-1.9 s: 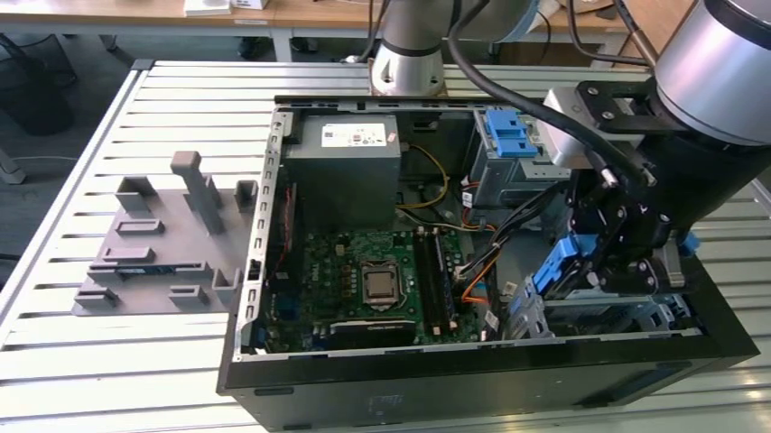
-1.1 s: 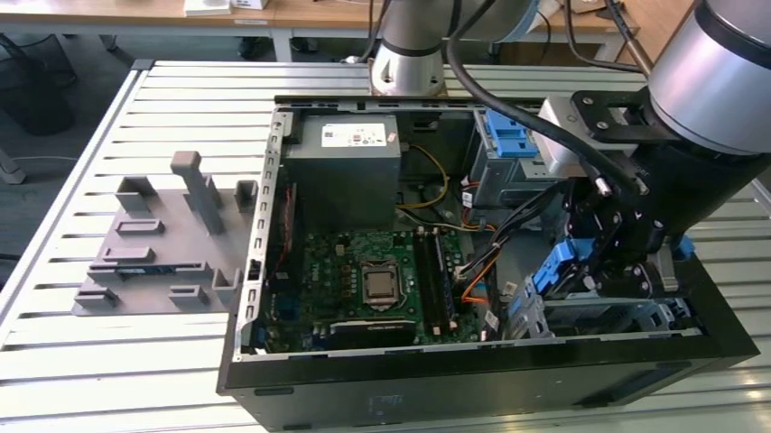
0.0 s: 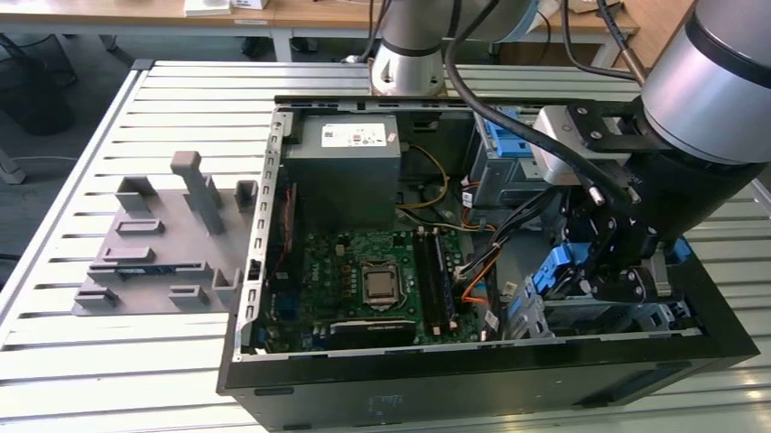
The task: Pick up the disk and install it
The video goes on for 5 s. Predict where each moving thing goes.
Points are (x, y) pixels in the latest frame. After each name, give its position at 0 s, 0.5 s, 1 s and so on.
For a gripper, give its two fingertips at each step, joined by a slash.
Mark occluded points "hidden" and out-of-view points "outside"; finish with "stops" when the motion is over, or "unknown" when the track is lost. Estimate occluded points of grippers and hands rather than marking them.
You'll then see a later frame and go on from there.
hard disk in blue caddy: (596, 283) (578, 301) (571, 308) stops
gripper: (564, 263)/(574, 289) (562, 260)/(575, 293) (563, 260)/(575, 292) (566, 270)/(571, 283) (568, 276)/(568, 277) (568, 276)/(568, 277) (568, 276)/(568, 277) (568, 276)/(568, 277) (576, 276)/(576, 277) (584, 276)/(584, 276) (594, 275)/(595, 276)

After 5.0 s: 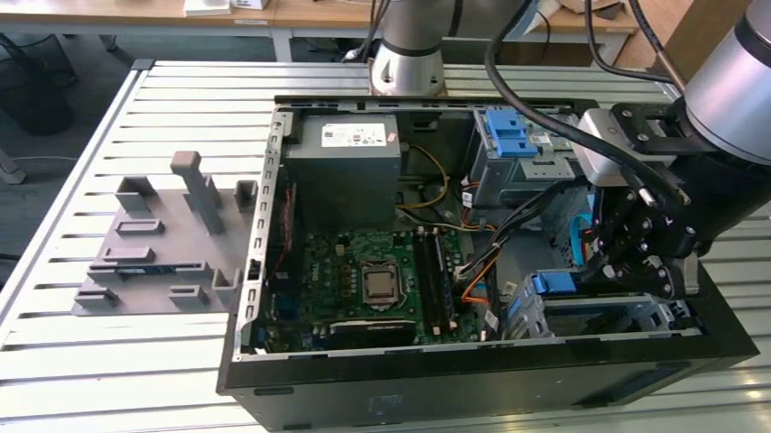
gripper: (594, 275)/(595, 276) (600, 274)/(600, 275) (604, 272)/(605, 272) (610, 269)/(610, 270) (617, 269)/(617, 269) (622, 266)/(622, 266) (625, 263)/(625, 263) (628, 260)/(629, 260) (626, 253)/(626, 254) stops

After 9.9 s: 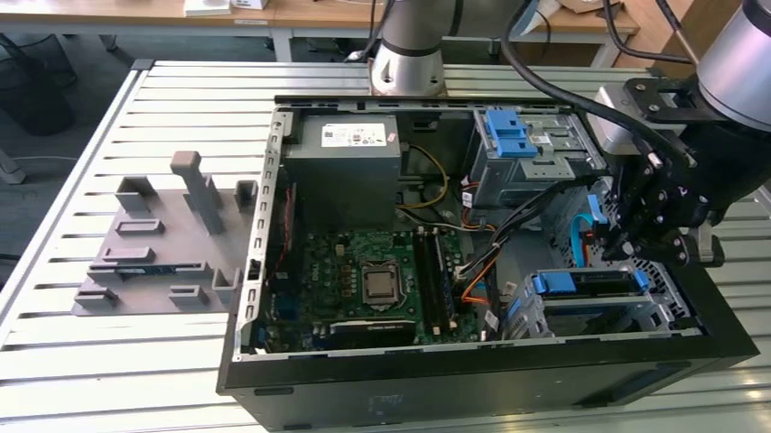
gripper: (614, 249)/(617, 254) (615, 255)/(617, 261) (615, 261)/(617, 267) stops

